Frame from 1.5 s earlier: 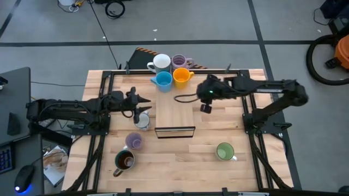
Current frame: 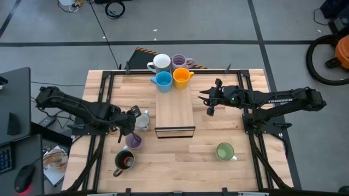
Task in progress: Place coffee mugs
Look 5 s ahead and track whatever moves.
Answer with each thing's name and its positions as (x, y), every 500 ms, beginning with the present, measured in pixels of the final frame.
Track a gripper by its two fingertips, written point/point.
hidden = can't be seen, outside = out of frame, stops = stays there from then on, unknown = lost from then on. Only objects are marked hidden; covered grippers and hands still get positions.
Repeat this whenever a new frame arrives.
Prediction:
white mug with blue pattern: (142, 121) (142, 121) (142, 121) (142, 115) (145, 104) (157, 100) hidden hidden hidden hidden hidden
robot's left gripper: (136, 118)/(132, 120) (139, 120)/(134, 122) (138, 122)/(137, 122) (137, 120)/(136, 121) (141, 106)/(141, 107) (156, 106)/(156, 107) (163, 106)/(163, 107) (163, 103)/(164, 106) (163, 100)/(164, 104) (164, 98)/(165, 101) (165, 97)/(165, 100)
robot's right gripper: (198, 96)/(199, 92) (197, 98)/(198, 93) (197, 99)/(198, 95) (197, 99)/(198, 95) (197, 100)/(198, 95) (197, 100)/(198, 96) (197, 101)/(198, 96) stops

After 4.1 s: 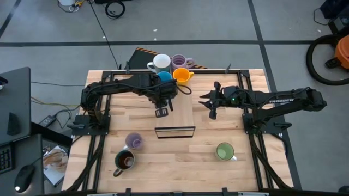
green mug with white handle: (225, 152) (225, 152) (225, 152) (225, 152) (225, 152) (225, 152) (225, 152) (225, 152) (225, 151) (226, 143) (219, 122)
robot's left gripper: (163, 100)/(164, 103) (164, 98)/(165, 101) (165, 98)/(165, 101) (166, 97)/(166, 103) (165, 95)/(165, 103) (168, 98)/(168, 106) (160, 96)/(160, 104) (156, 98)/(156, 106) (156, 98)/(156, 106) (154, 94)/(155, 103) (153, 94)/(154, 102)
robot's right gripper: (198, 102)/(199, 97) (198, 104)/(199, 99) (198, 104)/(199, 99) (198, 104)/(199, 99) (198, 103)/(199, 99) (205, 114)/(205, 110) (211, 130)/(211, 126) (224, 144)/(224, 139) (222, 146)/(222, 140) (221, 135)/(221, 134) (214, 117)/(213, 116)

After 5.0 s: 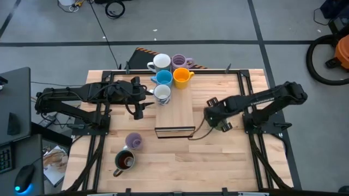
green mug with white handle: (219, 122) (212, 113) hidden hidden hidden hidden hidden hidden (188, 97) (184, 94) (184, 92)
robot's left gripper: (153, 94)/(154, 102) (153, 95)/(154, 103) (153, 95)/(154, 103) (152, 95)/(154, 103) (152, 95)/(153, 103) (152, 95)/(153, 103) (152, 95)/(154, 103) (147, 95)/(148, 103) stops
robot's right gripper: (214, 117)/(213, 116) (208, 110)/(207, 109) (208, 109)/(206, 104) (207, 115)/(206, 109) (206, 123)/(206, 116) (208, 121)/(208, 118) (211, 112)/(211, 111) (201, 106)/(201, 104) (187, 106)/(187, 105) (184, 101)/(184, 100) (183, 100)/(183, 98)

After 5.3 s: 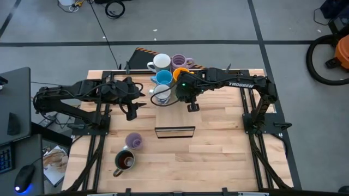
robot's left gripper: (145, 96)/(147, 104) (145, 96)/(147, 104) (145, 96)/(147, 104) (145, 96)/(146, 104) (146, 95)/(148, 103) (146, 95)/(148, 103) (145, 95)/(147, 103) (143, 99)/(145, 107) (153, 107)/(154, 114) (156, 102)/(158, 109) (158, 101)/(161, 108)
robot's right gripper: (182, 100)/(181, 96) (182, 97)/(181, 89) (181, 100)/(180, 92) (188, 89)/(188, 80) (201, 73)/(204, 65) (196, 73)/(200, 66) (198, 72)/(201, 66) (197, 86)/(200, 79) (192, 97)/(194, 89) (192, 100)/(194, 92) (191, 90)/(193, 83)

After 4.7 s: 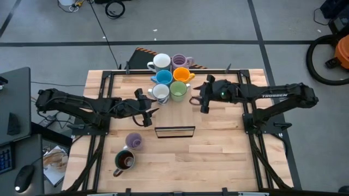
robot's right gripper: (192, 97)/(193, 89) (191, 89)/(194, 83) (189, 89)/(192, 83) (188, 88)/(190, 84) (188, 88)/(190, 85) (189, 88)/(190, 86) (189, 88)/(191, 86) (191, 89)/(192, 87) (192, 90)/(194, 88) stops

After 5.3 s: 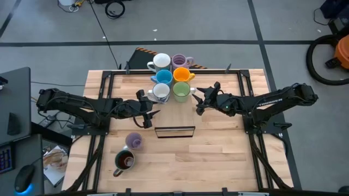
robot's left gripper: (158, 103)/(160, 111) (146, 98)/(149, 105) (143, 85)/(147, 92) (147, 87)/(151, 94) (147, 90)/(150, 97) (138, 125)/(139, 132) (128, 144)/(129, 151) (136, 140)/(137, 146) (138, 142)/(139, 149) (141, 138)/(142, 140) (142, 135)/(142, 135)
robot's right gripper: (192, 94)/(197, 88) (192, 97)/(197, 91) (192, 98)/(197, 91) (192, 98)/(196, 92) (194, 99)/(198, 93) (201, 108)/(204, 101) (202, 107)/(206, 100) (201, 103)/(205, 96) stops

